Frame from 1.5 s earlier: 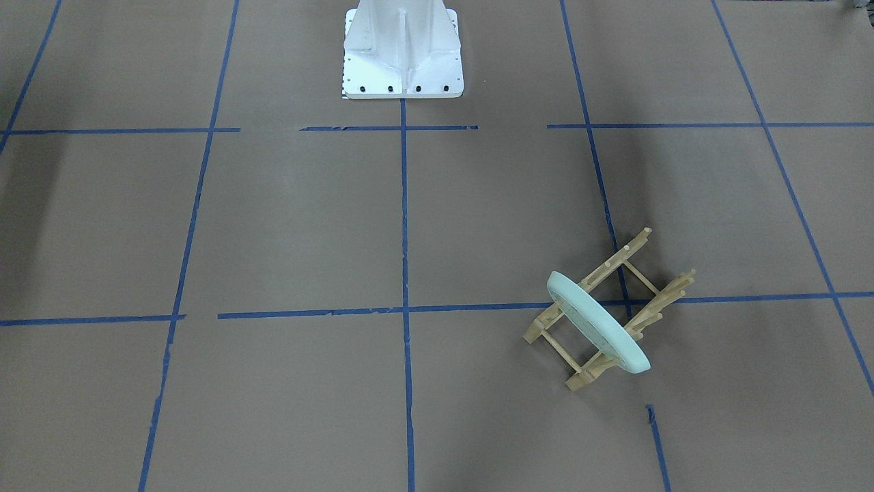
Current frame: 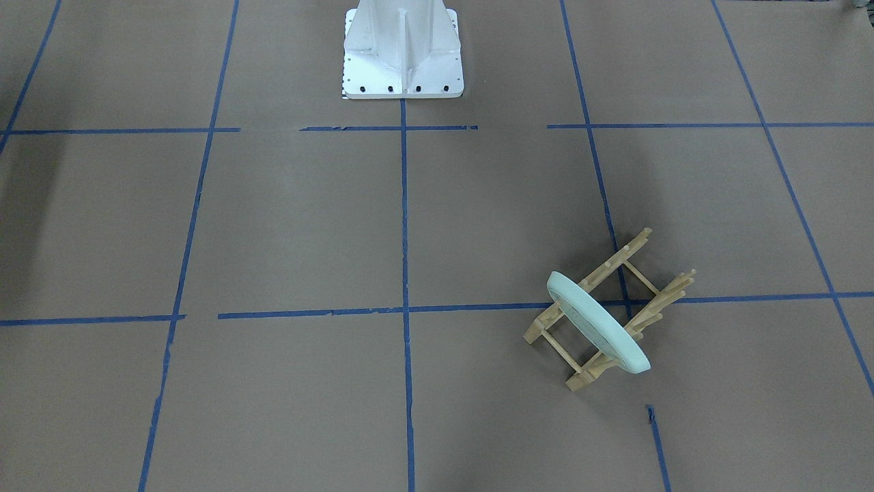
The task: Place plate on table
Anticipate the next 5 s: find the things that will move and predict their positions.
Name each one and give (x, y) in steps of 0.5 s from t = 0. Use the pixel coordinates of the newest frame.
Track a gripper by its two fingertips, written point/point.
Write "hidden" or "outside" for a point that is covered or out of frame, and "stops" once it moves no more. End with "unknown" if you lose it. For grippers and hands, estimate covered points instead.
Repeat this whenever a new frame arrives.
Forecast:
light green plate: (598, 323) (598, 323) (598, 323) (598, 323) (598, 323) (597, 316) (636, 300) (687, 282) (643, 232) (582, 178) (548, 185)
robot's left gripper: outside (771, 256)/(749, 247) (635, 279)/(627, 279) (591, 299)/(580, 302) (584, 307)/(578, 309) (588, 306)/(588, 306) (614, 293)/(614, 293) (704, 266)/(704, 266) (705, 182)/(705, 181) (559, 151)/(557, 151) (472, 170)/(471, 170)

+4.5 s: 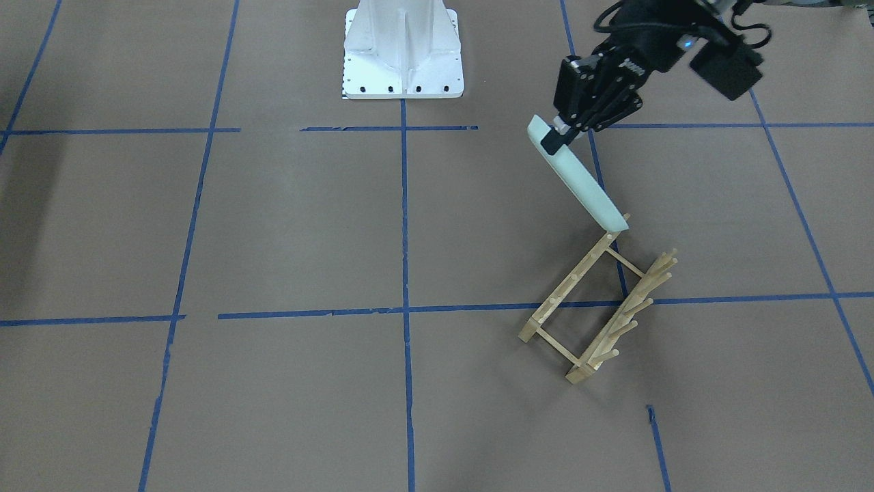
light green plate: (578, 174) (546, 186) (514, 198) (504, 206) stops
robot's left gripper: (549, 152)/(547, 152) (470, 171)/(468, 171) (461, 188)/(460, 188) (468, 189)/(463, 188) (481, 184)/(438, 178) (523, 185)/(467, 176) (735, 209)/(663, 195) outside/(858, 199) outside outside outside

